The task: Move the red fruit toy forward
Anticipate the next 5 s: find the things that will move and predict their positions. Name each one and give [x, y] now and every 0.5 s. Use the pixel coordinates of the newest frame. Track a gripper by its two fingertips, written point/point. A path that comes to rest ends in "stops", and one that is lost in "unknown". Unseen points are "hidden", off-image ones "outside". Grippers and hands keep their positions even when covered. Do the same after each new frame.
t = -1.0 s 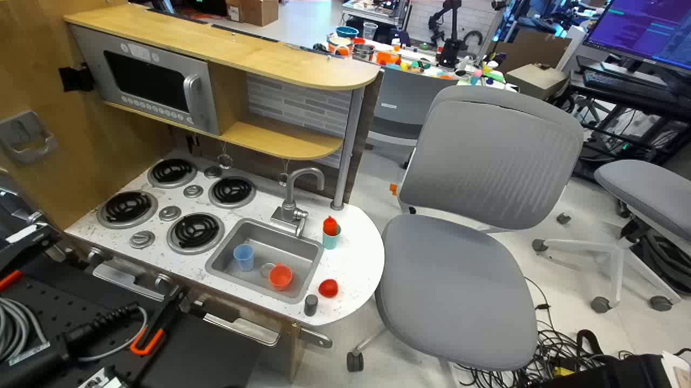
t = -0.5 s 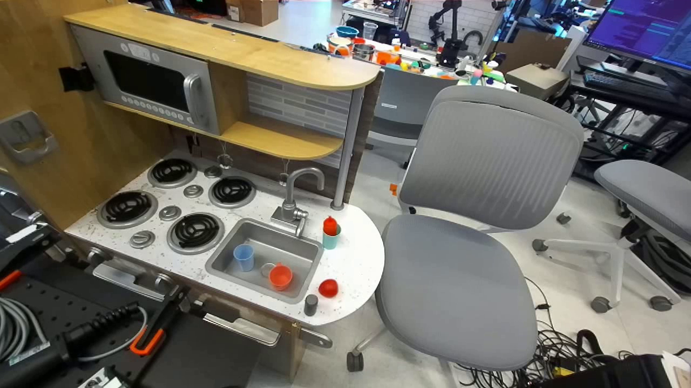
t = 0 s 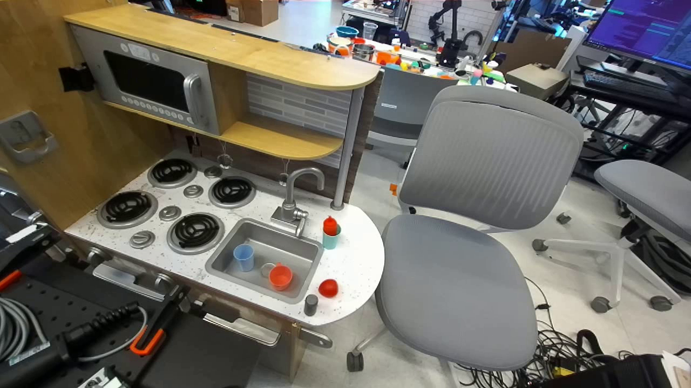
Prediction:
gripper: outside outside outside outside [126, 137]/[49, 102] [209, 203]/[151, 179] [273, 230]/[219, 219] [315, 261]/[267, 252] [332, 273]/[289, 260] [339, 275]/[300, 263] [344, 282]/[307, 271]

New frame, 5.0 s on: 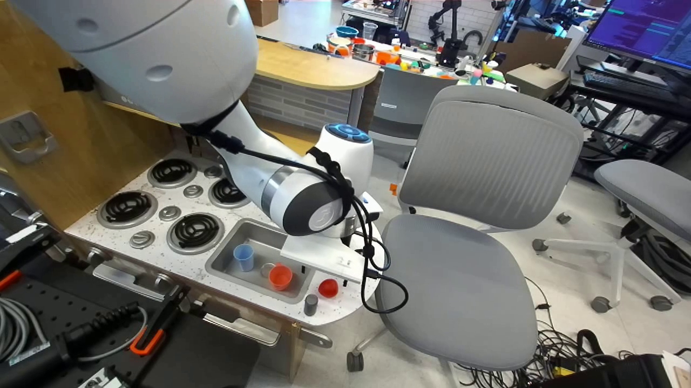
red fruit toy half: [328, 288] [328, 288] [328, 288] [327, 288] [326, 288] [333, 267] [333, 260] [345, 266] [351, 273] stops
gripper: [344, 282]/[307, 271] [358, 288]/[321, 278] [353, 291]/[318, 281] [345, 293]/[313, 285] [337, 292]/[318, 287] [344, 272]/[324, 266] [343, 266]/[325, 259] [356, 271]/[338, 264] [361, 278]/[344, 271] [374, 276]/[344, 262] [378, 283]/[347, 264]

